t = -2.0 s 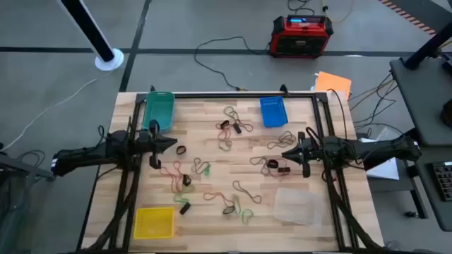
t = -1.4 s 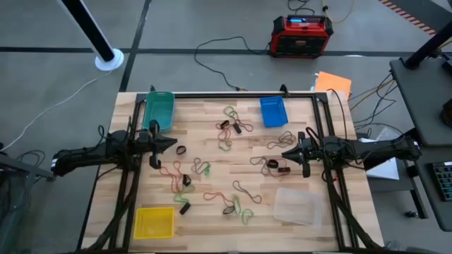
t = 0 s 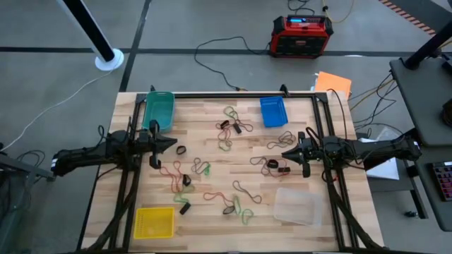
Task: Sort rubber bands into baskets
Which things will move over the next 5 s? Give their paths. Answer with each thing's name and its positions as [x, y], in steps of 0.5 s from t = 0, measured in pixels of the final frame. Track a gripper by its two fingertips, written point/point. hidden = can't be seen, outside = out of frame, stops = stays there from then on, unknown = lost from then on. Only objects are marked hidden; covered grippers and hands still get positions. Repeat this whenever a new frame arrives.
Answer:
robot's left gripper: [178, 141]/[178, 141] [178, 141]/[178, 141] [177, 141]/[177, 141] [174, 136]/[174, 136] [179, 138]/[179, 138] [178, 147]/[178, 147] [181, 148]/[182, 151] [182, 151]/[184, 155] [184, 153]/[184, 154] [186, 135]/[186, 135] [163, 104]/[163, 104]
robot's right gripper: [282, 157]/[281, 156] [282, 157]/[281, 156] [282, 157]/[281, 156] [282, 157]/[281, 156] [281, 152]/[281, 151] [285, 144]/[285, 143] [288, 142]/[288, 141] [284, 140]/[284, 139] [280, 141]/[280, 140] stops

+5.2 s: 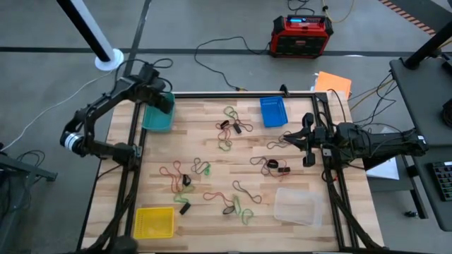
robot's left gripper: [164, 104]/[164, 104] [162, 104]/[163, 104] [167, 104]/[169, 105] [197, 140]/[197, 143] [196, 141]/[196, 144] [198, 141]/[198, 144] [198, 139]/[198, 142] [195, 134]/[196, 138] [196, 133]/[197, 136] [197, 131]/[198, 134] [202, 130]/[203, 133]
robot's right gripper: [280, 140]/[280, 139] [280, 140]/[280, 139] [280, 140]/[280, 139] [269, 135]/[270, 134] [244, 139]/[244, 138] [225, 147]/[225, 144] [222, 152]/[223, 145] [222, 152]/[223, 150] [223, 149]/[223, 149] [242, 171]/[242, 171] [292, 217]/[292, 217]

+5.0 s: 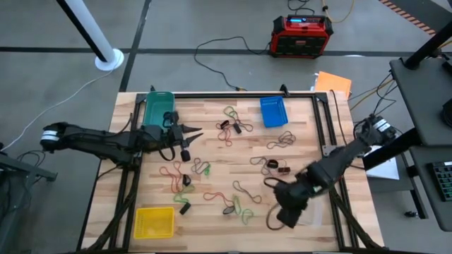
thin dark rubber band: [260, 165] [260, 165] [260, 165] [260, 165] [260, 165] [260, 165] [253, 158] [244, 149] [243, 134] [267, 100] [271, 104]
robot's left gripper: [202, 130]/[203, 133] [207, 131]/[208, 134] [207, 131]/[208, 134] [207, 133]/[208, 136] [197, 128]/[198, 131] [192, 128]/[193, 131] [192, 128]/[193, 131] [194, 128]/[195, 130] [197, 129]/[197, 131] stops
robot's right gripper: [292, 217]/[292, 217] [303, 209]/[303, 209] [302, 208]/[305, 206] [275, 185]/[278, 181] [262, 159]/[263, 154] [259, 164]/[259, 159] [257, 163]/[257, 162] [242, 157]/[242, 157] [244, 127]/[244, 127] [266, 92]/[266, 92] [272, 92]/[272, 92]

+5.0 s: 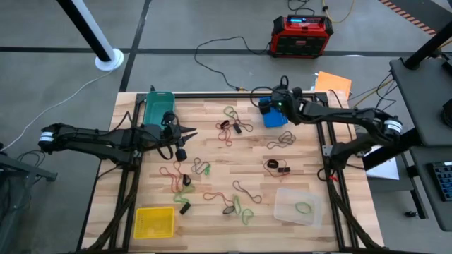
wide black band: [273, 164] [273, 164] [273, 164] hidden hidden hidden hidden hidden [220, 133] stops
robot's left gripper: [197, 130]/[197, 132] [196, 130]/[197, 133] [196, 131]/[197, 133] [195, 132]/[196, 134] [195, 132]/[196, 134] [195, 132]/[196, 134] [195, 132]/[196, 134] [195, 132]/[196, 134] [197, 132]/[198, 134] [196, 129]/[196, 132] [205, 130]/[206, 141]
robot's right gripper: [272, 92]/[272, 92] [268, 97]/[270, 96] [261, 97]/[266, 94] [251, 143]/[254, 139] [273, 161]/[275, 155] [272, 164]/[275, 158] [272, 161]/[272, 161] [254, 152]/[255, 152] [223, 132]/[223, 132] [220, 125]/[220, 125] [219, 131]/[219, 131]

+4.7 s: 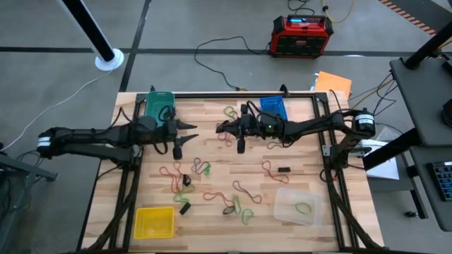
wide black band: [220, 129] [219, 133] [218, 127] [217, 120] [216, 117] [215, 117] [211, 117] hidden hidden hidden hidden
robot's left gripper: [198, 128]/[199, 134] [208, 129]/[209, 140] [211, 120]/[213, 132] [214, 114]/[216, 125] [214, 117]/[214, 117] [214, 117]/[214, 117] [212, 118]/[212, 118] [192, 106]/[192, 106] [165, 104]/[165, 104] [159, 107]/[160, 107] [158, 100]/[164, 106]
robot's right gripper: [220, 127]/[220, 127] [219, 131]/[219, 131] [217, 118]/[217, 118] [217, 114]/[217, 114] [217, 115]/[217, 115] [218, 118]/[218, 117] [221, 124]/[223, 116] [239, 133]/[242, 125] stops

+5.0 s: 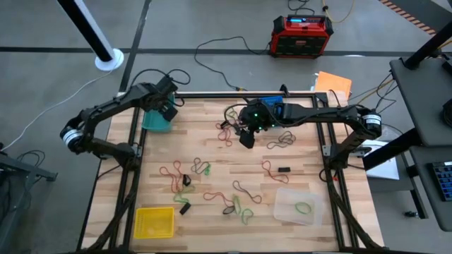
robot's left gripper: [158, 100]/[164, 106] [178, 100]/[182, 106] [178, 106]/[182, 111] [184, 101]/[188, 107] [186, 100]/[190, 105] [188, 104]/[191, 110] [188, 104]/[192, 109] [189, 102]/[193, 108] [189, 101]/[193, 107] [192, 104]/[196, 109] [195, 108]/[198, 114]
robot's right gripper: [236, 133]/[239, 125] [241, 119]/[245, 111] [243, 115]/[248, 109] [256, 120]/[263, 115] [245, 128]/[248, 120] [247, 132]/[249, 124] [247, 131]/[247, 129] [244, 121]/[244, 121] [268, 101]/[268, 101] [277, 107]/[278, 107] [274, 108]/[280, 104]

